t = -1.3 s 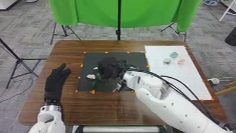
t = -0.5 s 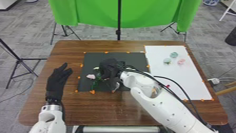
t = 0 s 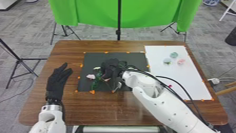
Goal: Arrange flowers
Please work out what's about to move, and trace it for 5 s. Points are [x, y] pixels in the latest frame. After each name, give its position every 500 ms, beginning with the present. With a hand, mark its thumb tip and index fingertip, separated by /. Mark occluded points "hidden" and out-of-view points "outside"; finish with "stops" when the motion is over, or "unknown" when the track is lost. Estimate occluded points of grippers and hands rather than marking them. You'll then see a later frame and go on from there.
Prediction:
light blue flower head: [167, 61] [167, 61] [167, 61] [167, 61] hidden [130, 60] [117, 73] [115, 79] [116, 81] stops
right hand: [104, 78]/[103, 72] [125, 72]/[126, 66] [146, 66]/[150, 60] [163, 61]/[168, 56] [158, 62]/[160, 59] [128, 62]/[129, 57] [115, 74]/[116, 69] [111, 76]/[113, 71] [130, 55]/[134, 50] [177, 51]/[187, 45] [175, 59]/[184, 56]

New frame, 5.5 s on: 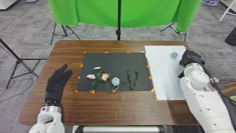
pink flower head: hidden [144, 55] hidden [132, 71] stops
teal flower head: [174, 55] hidden hidden [174, 55] [174, 55] [174, 55] [170, 56] [165, 58] [159, 61] [151, 68] [144, 75]
right hand: [180, 64]/[182, 61] [148, 58]/[150, 53] [135, 65]/[137, 60] [128, 71]/[132, 66] [131, 66]/[136, 60] [155, 52]/[163, 46] [167, 50]/[175, 44] [162, 57]/[167, 51] [157, 63]/[159, 58] [150, 70]/[152, 65] [142, 77]/[144, 71]

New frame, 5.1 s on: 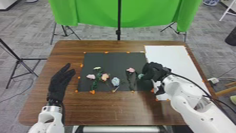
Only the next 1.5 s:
left hand: [74, 70]/[70, 64] [75, 69]/[70, 63] [76, 70]/[71, 63] [81, 69]/[78, 62]
right hand: [141, 78]/[143, 73] [139, 77]/[142, 71] [169, 47]/[167, 38] [170, 68]/[177, 55]

